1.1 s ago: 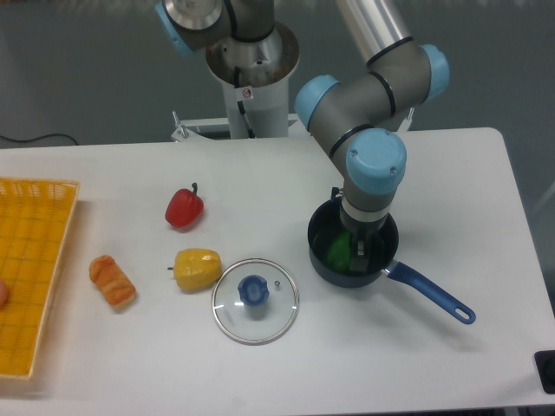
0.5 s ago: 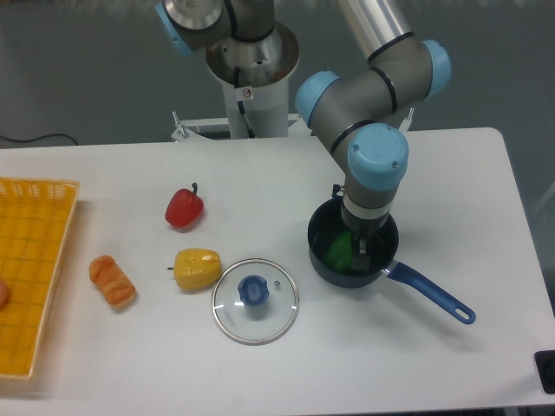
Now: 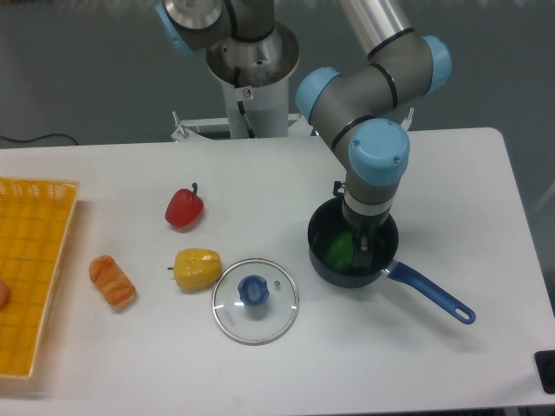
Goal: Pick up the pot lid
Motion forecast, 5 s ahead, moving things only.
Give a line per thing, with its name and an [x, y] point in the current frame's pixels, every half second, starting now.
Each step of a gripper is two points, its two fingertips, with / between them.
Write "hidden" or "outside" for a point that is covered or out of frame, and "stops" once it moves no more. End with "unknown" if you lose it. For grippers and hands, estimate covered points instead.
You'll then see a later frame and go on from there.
gripper: [358, 257]/[358, 213] [351, 262]/[345, 218] [315, 274]/[297, 231] [284, 291]/[271, 248] [283, 295]/[273, 252] [275, 300]/[266, 256] [267, 310]/[260, 266] [266, 313]/[258, 269] [263, 313]/[256, 270] [260, 314]/[251, 271] [260, 313]/[250, 271]

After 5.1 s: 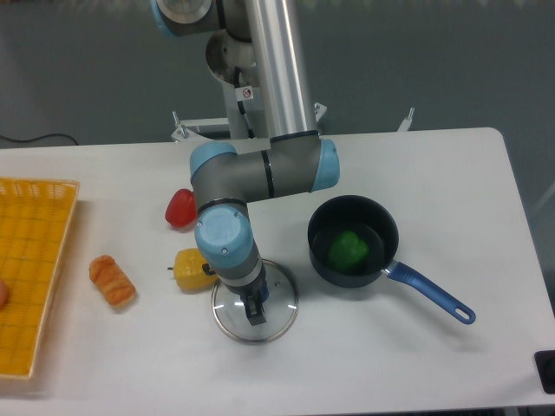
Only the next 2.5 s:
glass pot lid with blue knob: [255, 301] [255, 301] [255, 300] [255, 296] [254, 291] [257, 285]
gripper: [259, 312]/[250, 273] [259, 309]/[251, 276] [258, 304]/[252, 280] [261, 301]/[255, 276] [257, 295]/[251, 270] [261, 288]/[255, 262]

